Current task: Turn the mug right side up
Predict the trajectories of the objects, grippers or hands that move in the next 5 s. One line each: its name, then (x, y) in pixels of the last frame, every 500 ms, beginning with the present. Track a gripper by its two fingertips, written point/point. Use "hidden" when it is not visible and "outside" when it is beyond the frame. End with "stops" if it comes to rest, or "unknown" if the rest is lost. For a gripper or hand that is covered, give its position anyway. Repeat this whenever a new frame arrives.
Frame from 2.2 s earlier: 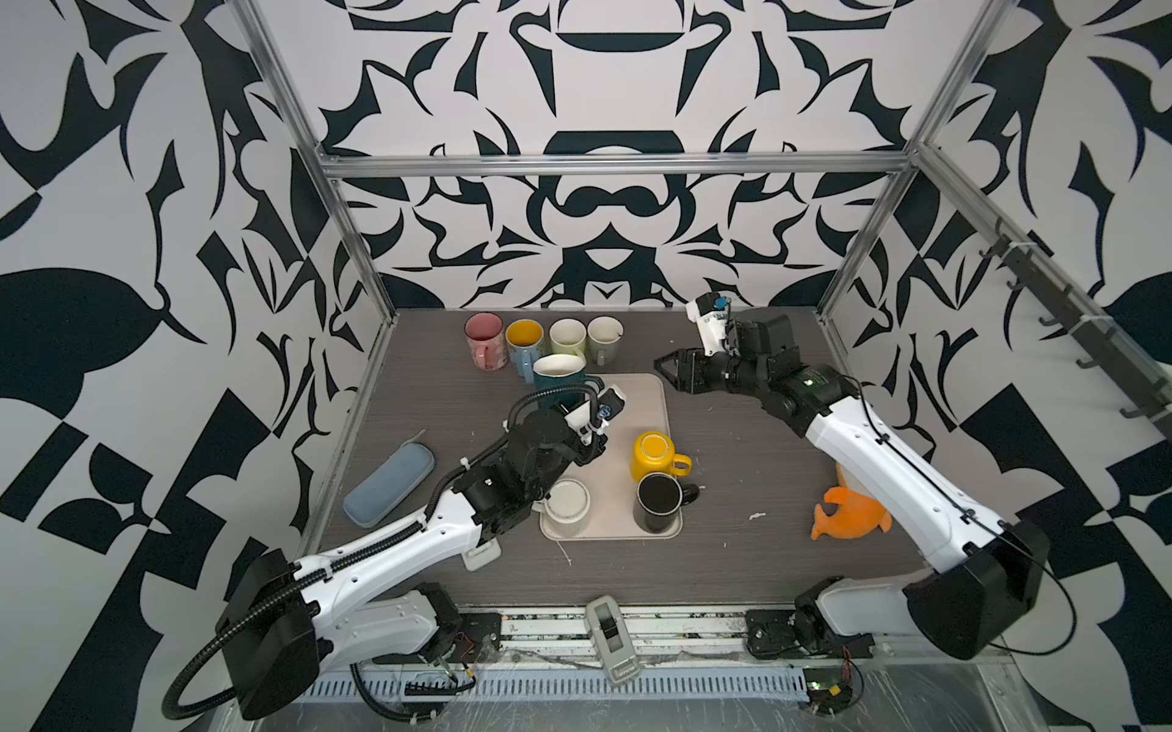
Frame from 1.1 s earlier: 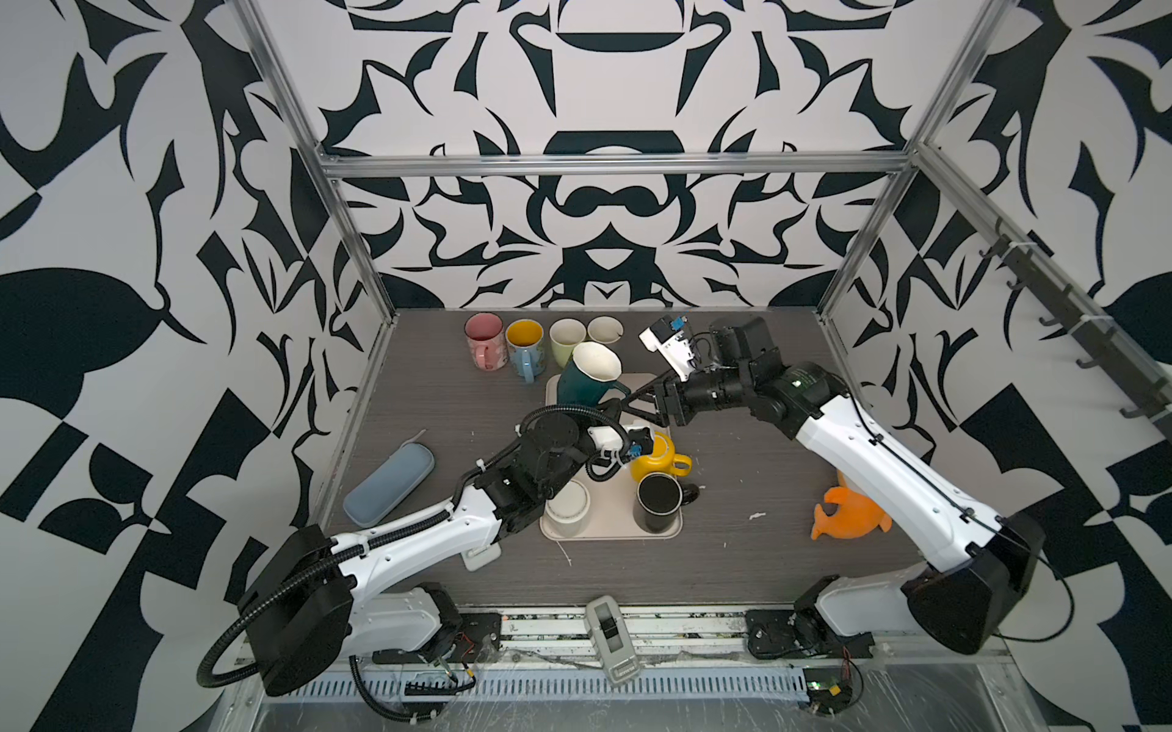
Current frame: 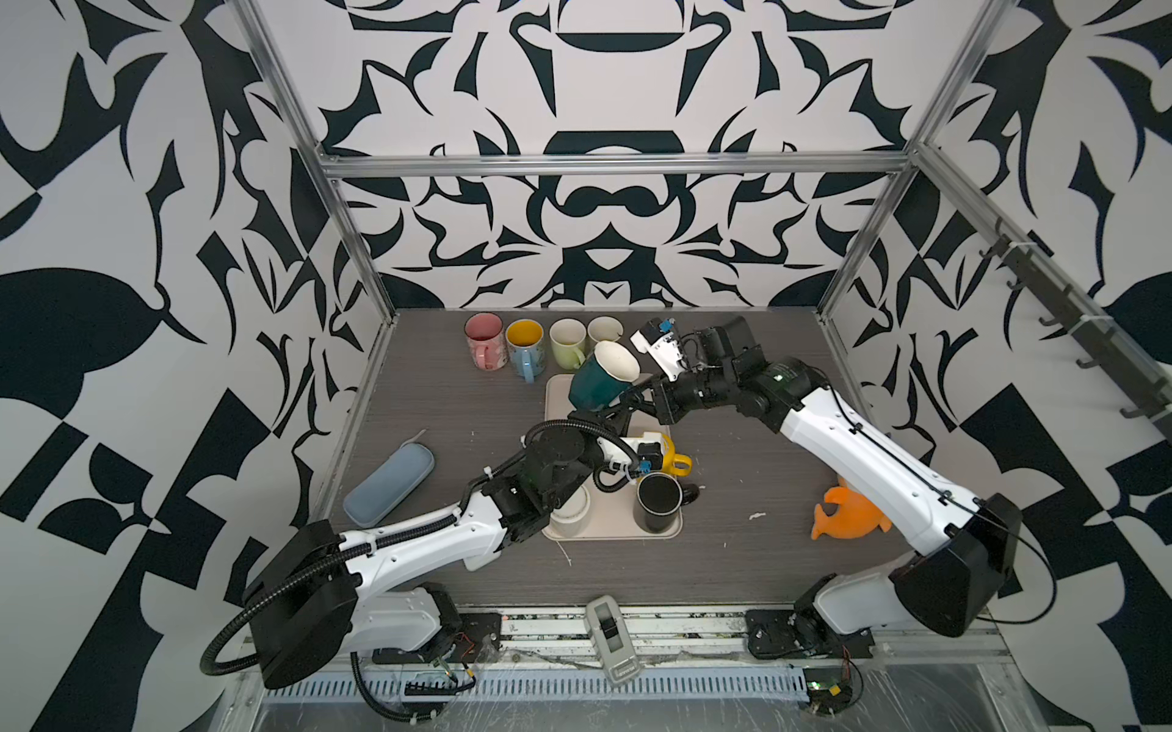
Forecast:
dark teal mug: (604, 375) (620, 366) (637, 361) (658, 350) (661, 342) (650, 329) (645, 333) stops
robot's left gripper: (629, 405)/(630, 408) (629, 397)/(634, 418) (622, 379)/(632, 405) (597, 359)/(621, 385) (545, 353)/(579, 363) (516, 363)/(547, 358) (517, 371)/(546, 363) (521, 372)/(550, 365) stops
robot's right gripper: (625, 402)/(628, 400) (633, 399)/(637, 397) (651, 388)/(655, 387) (671, 374)/(676, 373) (667, 364)/(672, 364) (656, 345)/(661, 345) (650, 350)/(654, 349) (649, 353)/(653, 353) (646, 349)/(654, 348) stops

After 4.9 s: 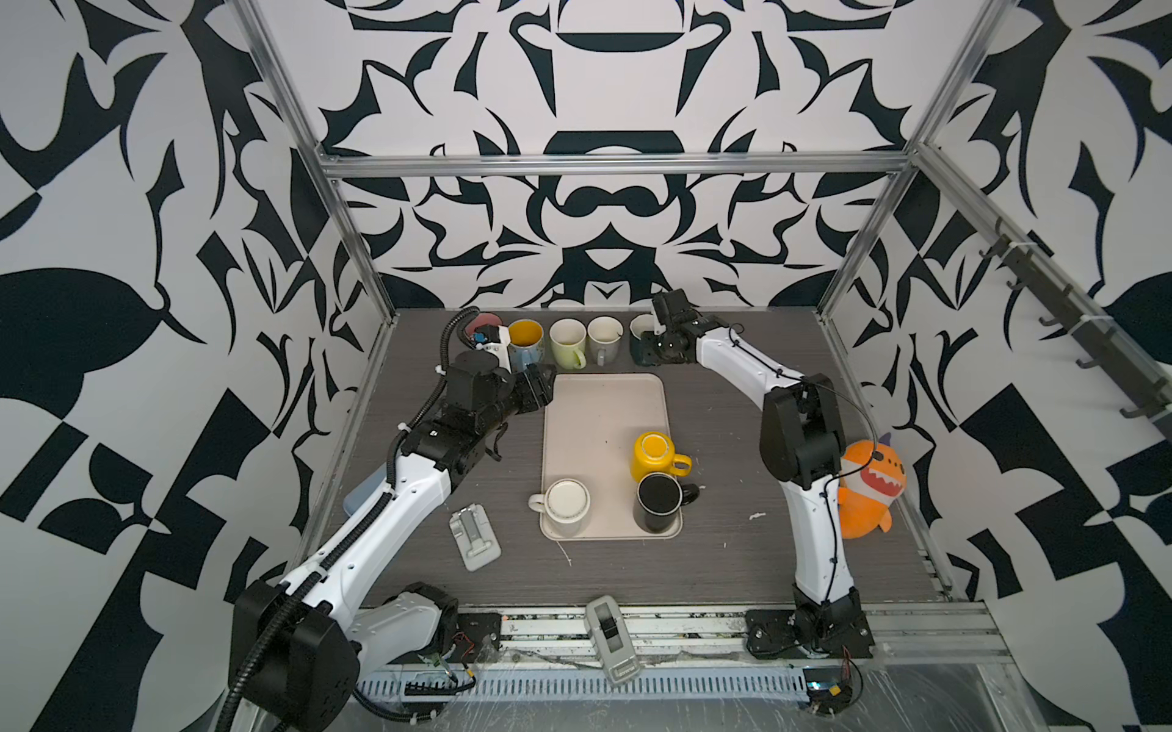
yellow mug: (656, 457) (656, 457) (656, 457) (656, 457) (656, 457) (656, 457) (656, 457) (654, 456) (654, 454) (663, 441) (654, 433)
robot's left gripper: (526, 375)/(554, 368) (515, 376)/(545, 369) (504, 379)/(536, 370) (504, 385)/(534, 375) (498, 388)/(528, 376) (494, 394)/(524, 381) (492, 396)/(522, 382) (490, 396)/(521, 382) (487, 397)/(519, 383) (486, 399)/(518, 385) (496, 399)/(526, 386)
robot's right gripper: (641, 351)/(661, 351) (650, 345)/(673, 346) (678, 359)/(704, 361) (688, 440)/(715, 449) (687, 440)/(711, 462) (684, 443)/(695, 472) (678, 443)/(684, 467) (678, 446)/(681, 460) (674, 442)/(675, 445) (677, 427)/(678, 430) (679, 399)/(681, 401)

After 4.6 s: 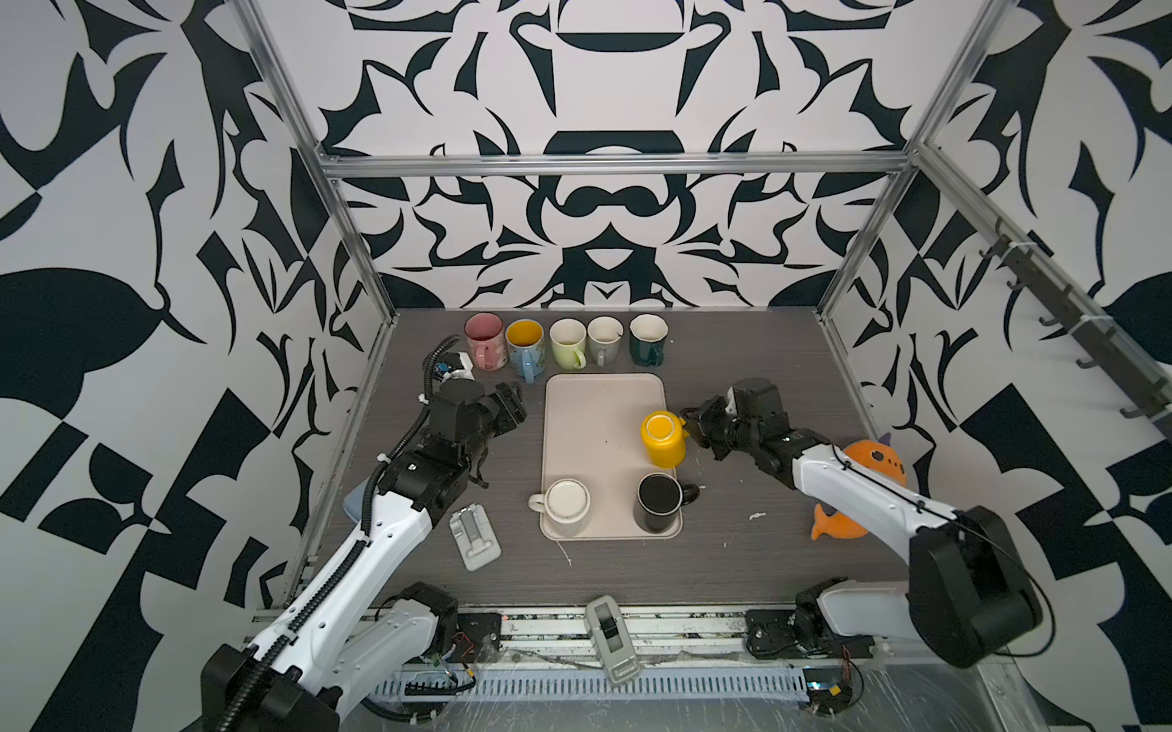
yellow mug: (665, 437) (652, 432) (640, 420) (630, 403) (623, 381) (615, 366) (615, 363) (612, 364) (608, 368) stops
robot's left gripper: (487, 399)/(518, 385) (497, 394)/(527, 381) (503, 381)/(533, 369) (523, 336)/(555, 333) (543, 315)/(572, 321) (566, 356)/(590, 364) (563, 370)/(588, 378) (563, 364)/(587, 372) (572, 364)/(590, 370) stops
robot's right gripper: (681, 417)/(683, 421) (672, 403)/(675, 404) (643, 406)/(646, 405) (615, 400)/(618, 398) (596, 393)/(597, 390) (585, 383)/(586, 381) (584, 378)/(585, 376) (580, 381)/(580, 379) stops

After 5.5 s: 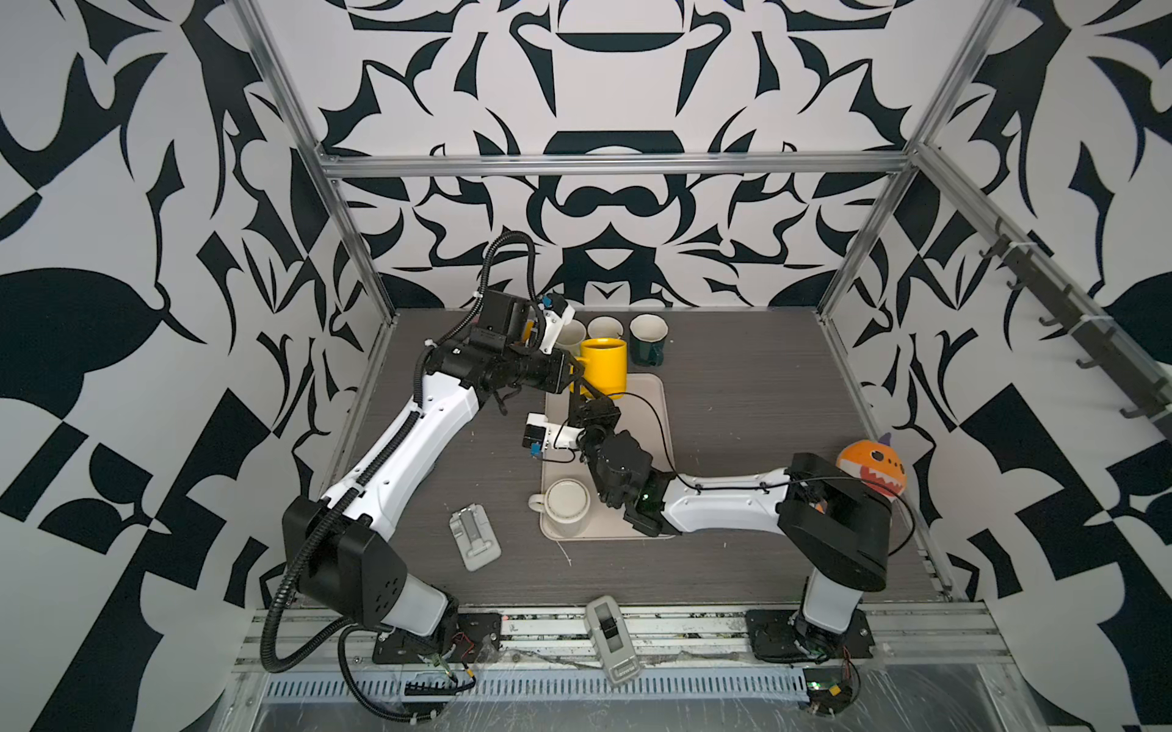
yellow mug: (603, 364) (586, 359) (593, 342) (652, 357) (690, 369) (699, 368) (703, 368) (702, 359) (700, 353) stops
robot's left gripper: (577, 369)/(583, 371) (565, 361)/(572, 363) (573, 347)/(580, 350) (629, 360)/(636, 364) (669, 365)/(675, 369) (677, 372)/(683, 377) (684, 369)/(690, 373) (683, 362)/(689, 365) (678, 354)/(685, 357) (668, 352)/(689, 360) (661, 351)/(685, 361)
robot's right gripper: (576, 387)/(579, 377) (595, 385)/(614, 364) (667, 380)/(699, 368) (704, 372)/(722, 386) (743, 368)/(756, 388) (748, 369)/(760, 390) (750, 370)/(762, 391) (750, 373)/(762, 394) stops

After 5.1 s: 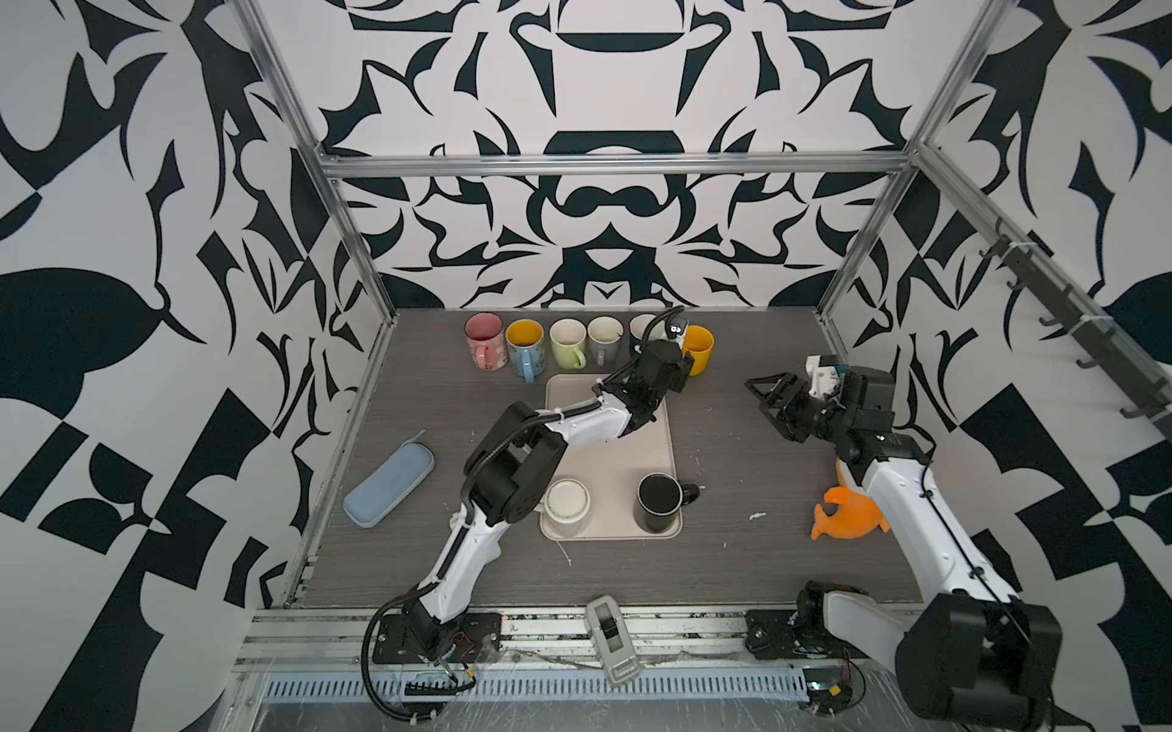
black mug: (659, 501) (659, 501) (659, 501) (659, 501) (659, 501) (659, 501) (659, 501) (659, 500) (661, 498) (658, 470) (651, 454)
robot's left gripper: (663, 342)/(688, 352) (645, 320)/(676, 331) (550, 378)/(583, 381) (543, 383)/(576, 384) (545, 387)/(577, 388) (547, 391)/(578, 391) (546, 391)/(578, 391) (545, 391)/(577, 390) (545, 391)/(576, 390) (549, 393)/(580, 392) (555, 376)/(585, 376)
robot's right gripper: (748, 383)/(760, 405) (713, 400)/(725, 420) (689, 444)/(704, 463) (698, 475)/(712, 499) (690, 472)/(703, 496) (683, 474)/(695, 499) (678, 477)/(686, 494) (672, 476)/(678, 488) (670, 472)/(672, 476) (663, 444)/(665, 447) (639, 427)/(643, 428)

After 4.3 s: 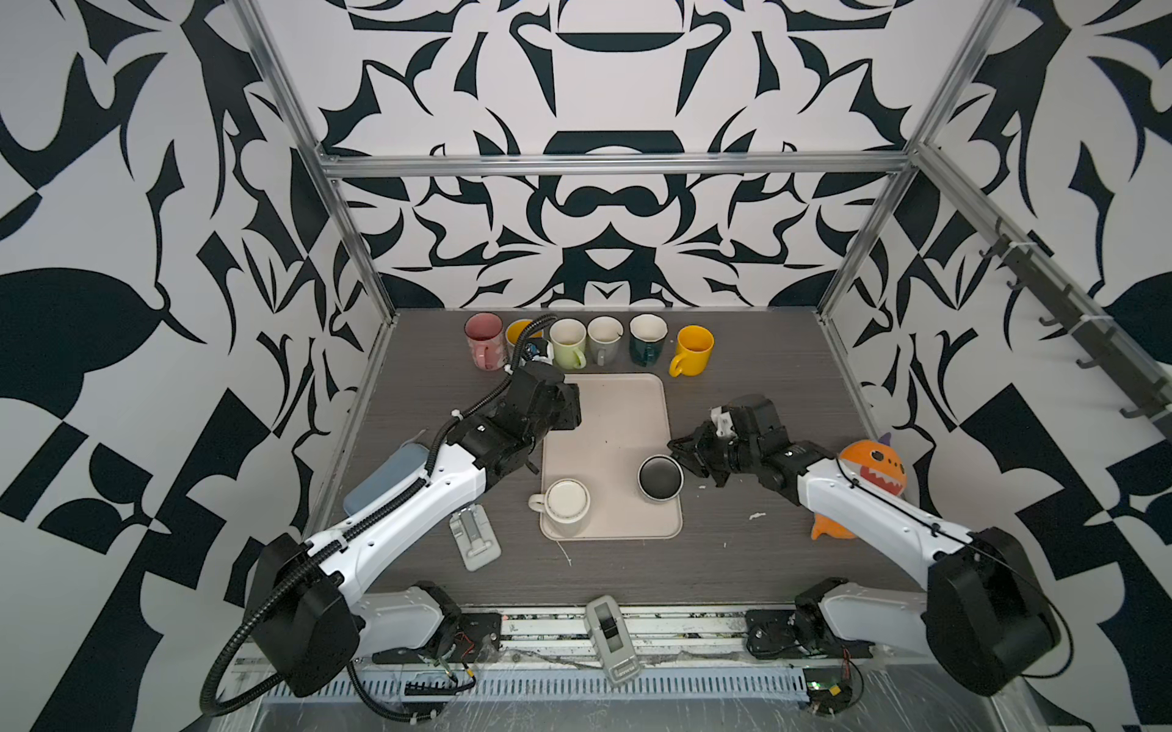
black mug: (661, 478) (654, 461) (647, 445) (644, 403) (638, 372) (633, 363) (630, 362) (625, 358) (584, 351) (532, 359) (489, 376)
robot's left gripper: (545, 391)/(577, 390) (552, 388)/(583, 388) (556, 357)/(584, 356) (574, 335)/(602, 342) (588, 342)/(611, 351) (584, 362)/(606, 370) (599, 370)/(608, 373) (600, 370)/(607, 372) (567, 366)/(574, 367) (506, 367)/(515, 368) (478, 402)/(487, 402)
robot's right gripper: (669, 451)/(671, 455) (652, 441)/(655, 443) (631, 425)/(635, 423) (613, 413)/(616, 409) (605, 389)/(607, 385) (602, 381)/(604, 378) (599, 383)/(600, 380) (597, 388)/(604, 377) (623, 392)/(649, 371) (650, 403)/(683, 386) (651, 406)/(681, 398)

